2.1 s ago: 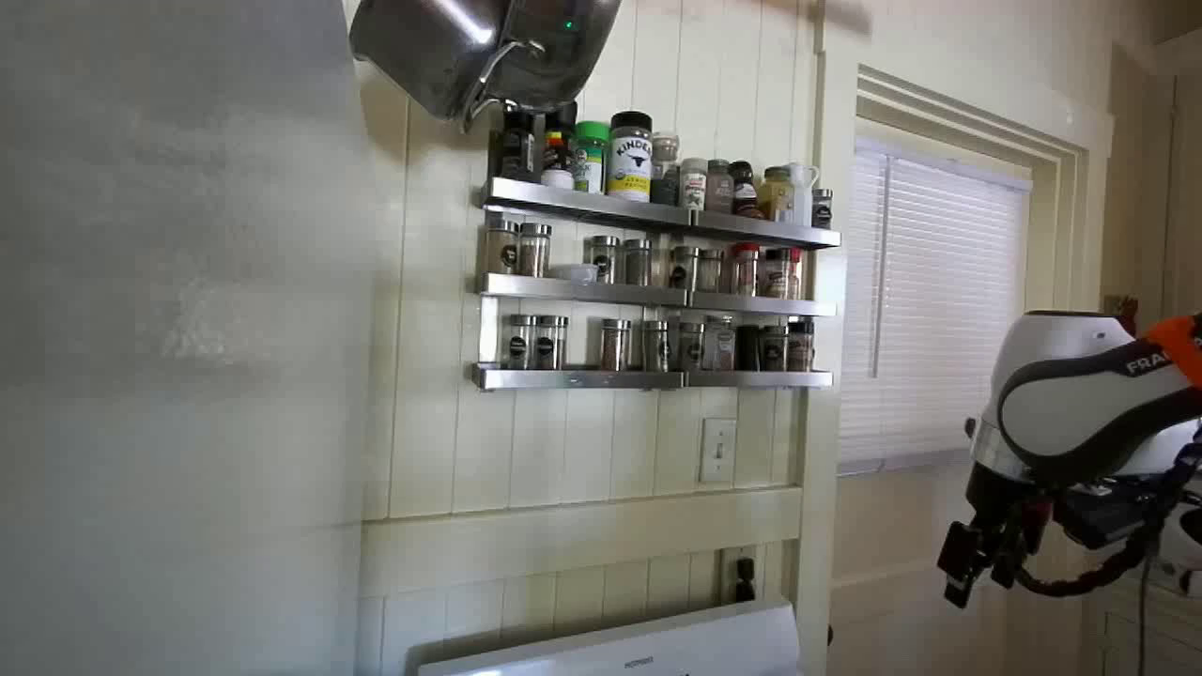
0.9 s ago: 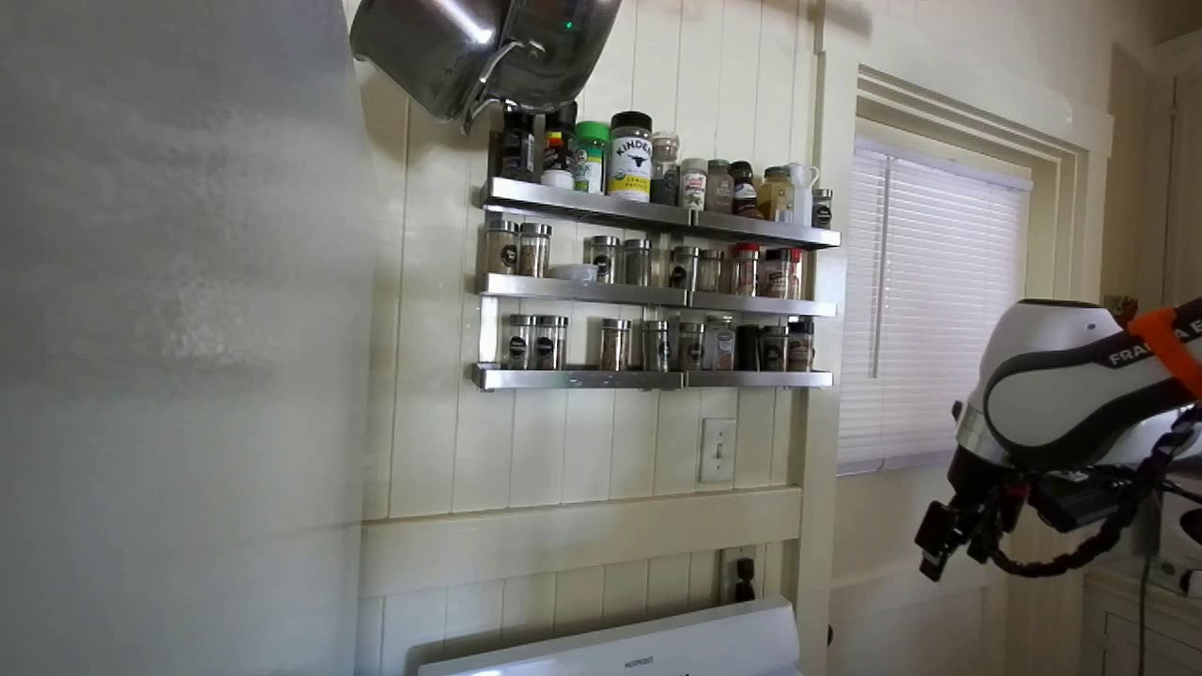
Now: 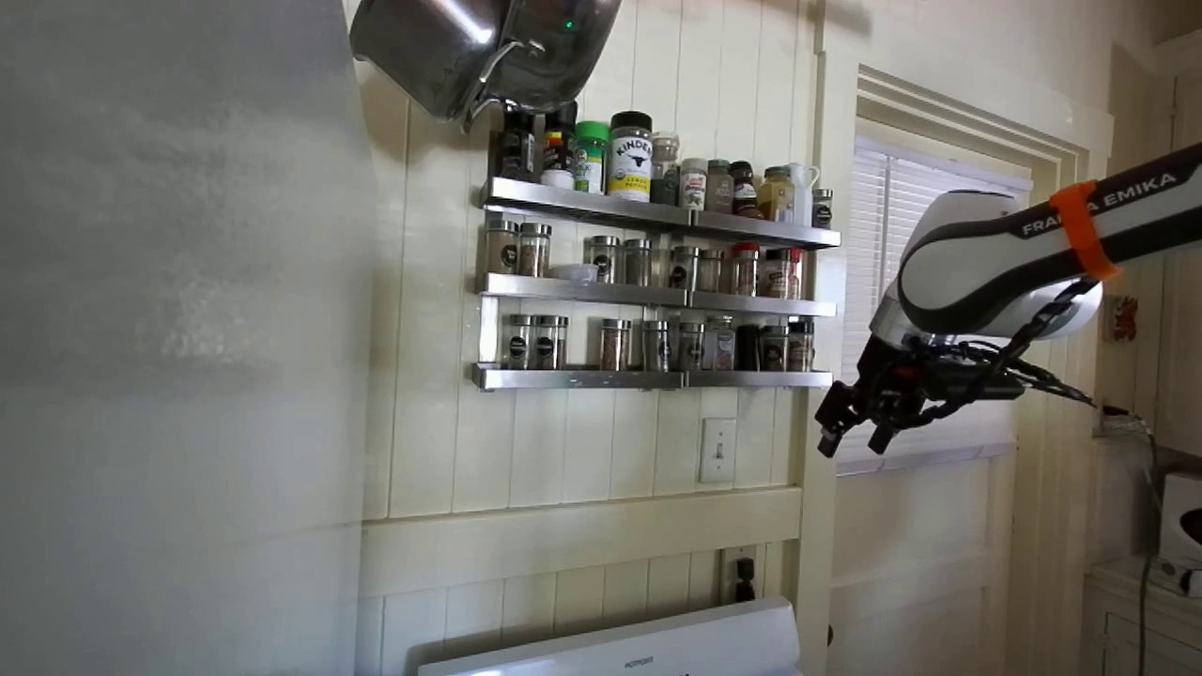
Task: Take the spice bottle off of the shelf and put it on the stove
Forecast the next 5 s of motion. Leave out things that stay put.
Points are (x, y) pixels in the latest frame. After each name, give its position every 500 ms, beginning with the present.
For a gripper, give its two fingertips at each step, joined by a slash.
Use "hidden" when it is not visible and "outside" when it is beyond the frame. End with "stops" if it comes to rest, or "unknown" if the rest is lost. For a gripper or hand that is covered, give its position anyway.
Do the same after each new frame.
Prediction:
brown spice bottle with black cap: (746, 197) (746, 197) (746, 197) (746, 197) (746, 197) (746, 197) (746, 197) (746, 197) (746, 196) (746, 187) (746, 163)
gripper: (873, 450)/(826, 454) (852, 373)/(807, 371) (847, 338)/(802, 332) (828, 274)/(785, 266) (805, 200)/(763, 192) (777, 199)/(738, 193) (766, 204)/(728, 198) (762, 206)/(727, 200) (758, 208)/(740, 204) (757, 201)/(740, 198) (759, 174)/(742, 171)

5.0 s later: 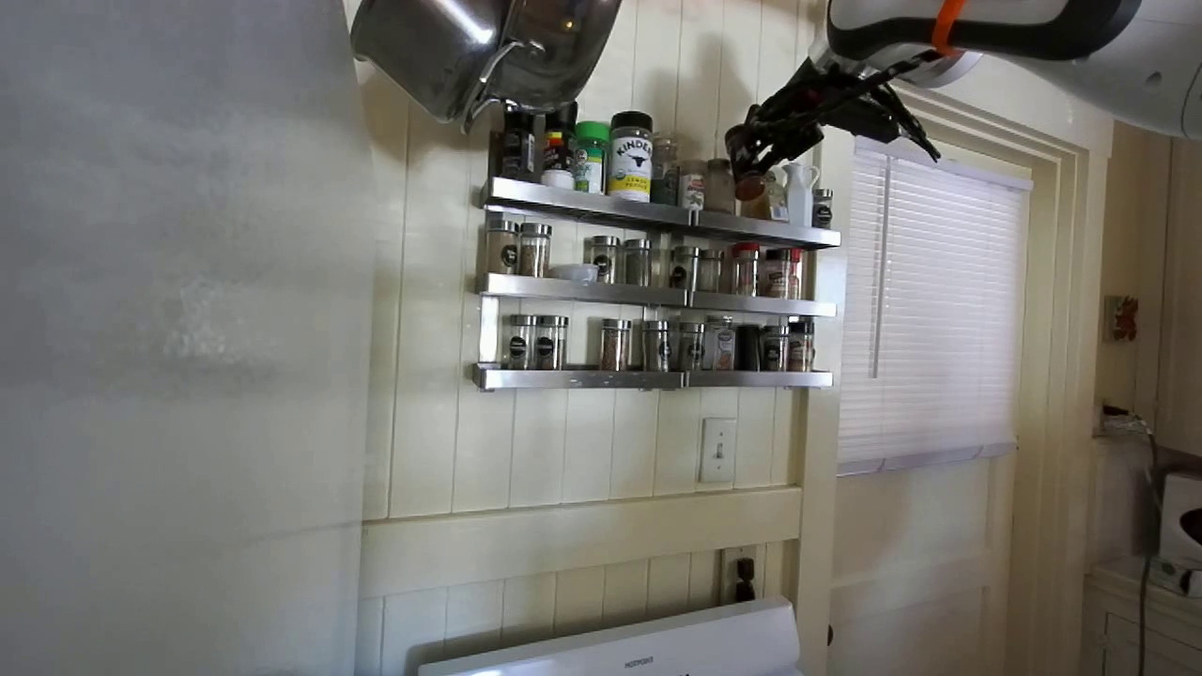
brown spice bottle with black cap: (746, 163) (739, 140) (732, 116) (750, 204) (787, 325) (798, 337) (826, 445) (842, 533) (820, 542) (765, 561) (745, 578)
gripper: (759, 174)/(742, 171) (750, 138)/(735, 130) (742, 140)/(734, 126) (757, 225)/(755, 213) (792, 346)/(794, 331) (804, 362)/(807, 347) (833, 460)/(834, 454) (848, 557)/(854, 558) (827, 553)/(829, 556) (759, 578)/(760, 588) (752, 584)/(753, 595)

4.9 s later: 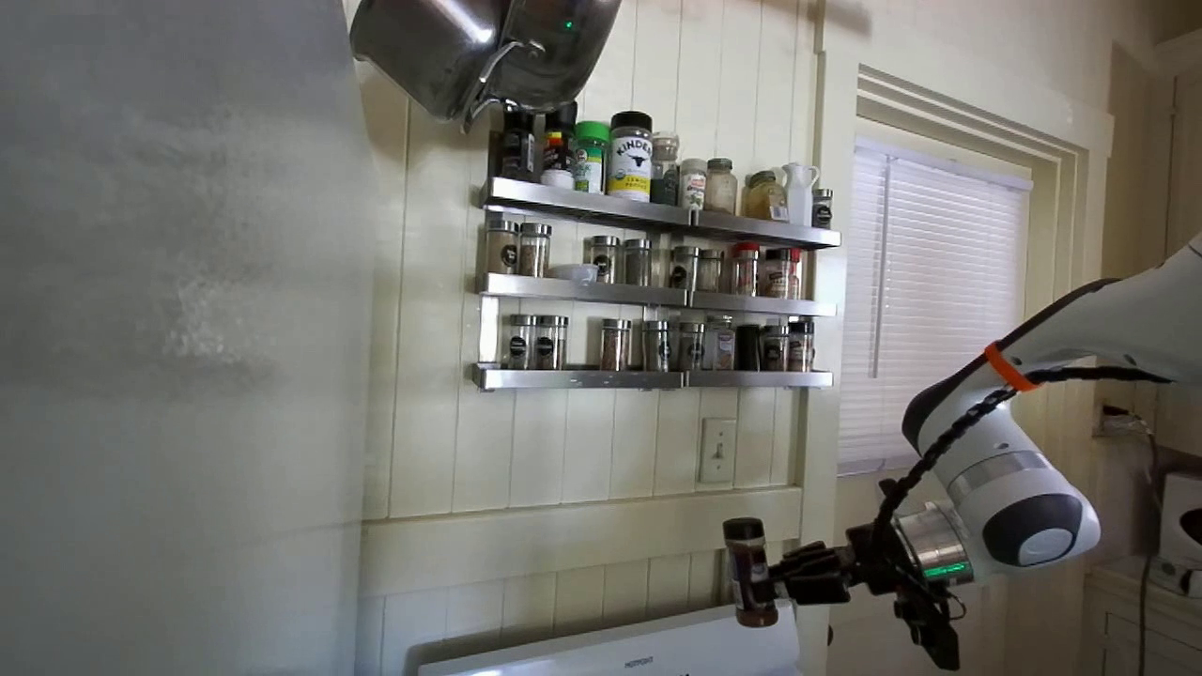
brown spice bottle with black cap: (751, 571) (726, 597) (713, 640) (695, 669) (681, 674) (669, 674) (660, 674) (681, 674) (691, 674) stops
gripper: (752, 585)/(753, 597) (731, 606)/(731, 619) (715, 650)/(716, 667) outside outside outside outside outside outside (688, 671)/outside (736, 659)/outside

